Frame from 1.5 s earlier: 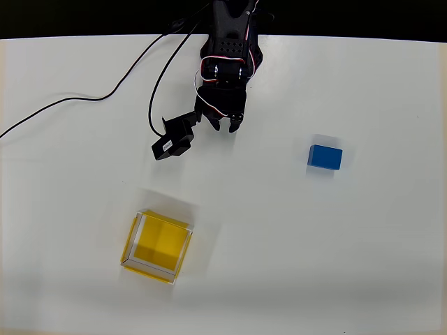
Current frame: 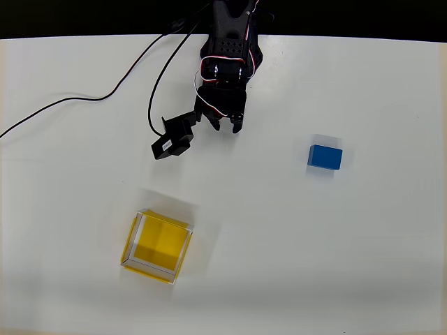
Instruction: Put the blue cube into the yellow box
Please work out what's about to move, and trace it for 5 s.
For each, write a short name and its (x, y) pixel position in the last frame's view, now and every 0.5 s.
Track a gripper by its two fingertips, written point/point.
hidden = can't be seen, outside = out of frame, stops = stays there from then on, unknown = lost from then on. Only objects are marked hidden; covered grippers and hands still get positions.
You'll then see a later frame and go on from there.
blue cube: (325, 157) (325, 157) (325, 157) (325, 157) (325, 157) hidden hidden hidden (315, 180) (286, 226) (216, 253)
gripper: (219, 129)/(229, 131) (217, 144)/(247, 142) (254, 180)/(294, 162) (290, 186)/(324, 154) (315, 193)/(339, 156) (325, 177)/(345, 141) (319, 175)/(339, 142) (317, 170)/(331, 145) (321, 176)/(330, 162) (301, 218)/(313, 206) (206, 275)/(226, 272)

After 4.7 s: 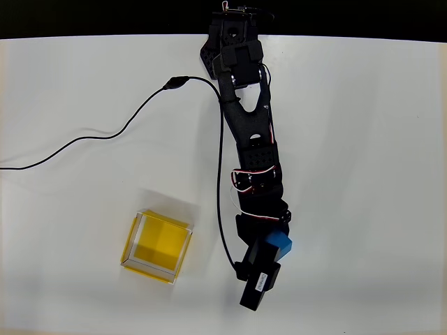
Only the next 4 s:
blue cube: (275, 244) (177, 260) (166, 256) (154, 253) (151, 247) (149, 243) stops
gripper: (271, 250)/(285, 240) (162, 269)/(183, 271) (123, 247)/(142, 253) (142, 256)/(160, 262) (147, 246)/(177, 258) (167, 290)/(197, 297) (230, 202)/(257, 201) (221, 146)/(237, 146) (222, 130)/(230, 131)

